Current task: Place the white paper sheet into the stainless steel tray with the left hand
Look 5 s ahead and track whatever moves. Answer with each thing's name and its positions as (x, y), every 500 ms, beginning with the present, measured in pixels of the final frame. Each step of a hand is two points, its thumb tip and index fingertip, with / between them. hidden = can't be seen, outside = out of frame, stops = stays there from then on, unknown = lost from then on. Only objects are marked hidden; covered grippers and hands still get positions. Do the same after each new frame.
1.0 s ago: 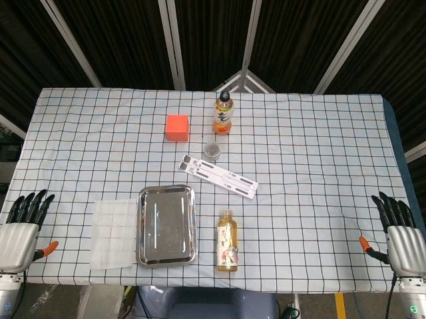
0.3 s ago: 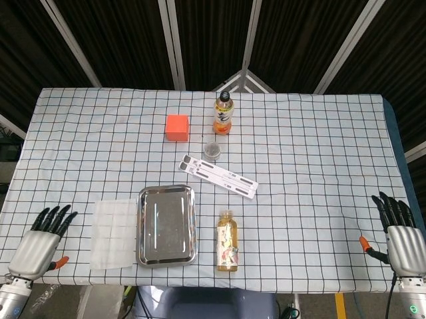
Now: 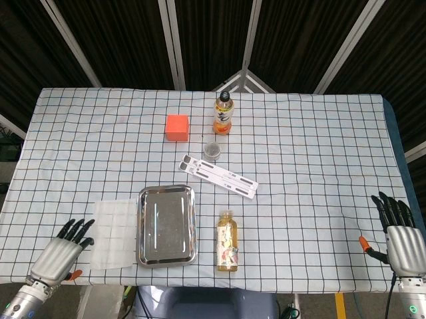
white paper sheet: (114, 234) (114, 234) (114, 234) (115, 229) (115, 228) (115, 215) (138, 209) (170, 223) (166, 228) stops
left hand: (81, 272)/(93, 243) (85, 279)/(99, 255) (89, 270)/(101, 251) (96, 265)/(106, 250) (100, 262)/(106, 251) (99, 235)/(102, 230) (125, 215)/(128, 211) (156, 239)/(159, 233) (145, 253)/(150, 246) stops

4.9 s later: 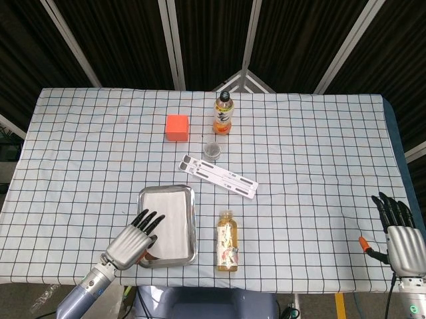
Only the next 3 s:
left hand: (147, 253)/(151, 245) (151, 253)/(157, 244) (140, 260)/(164, 226) (134, 253)/(155, 229) (138, 250)/(158, 229) (142, 250)/(162, 229) (144, 247)/(163, 227)

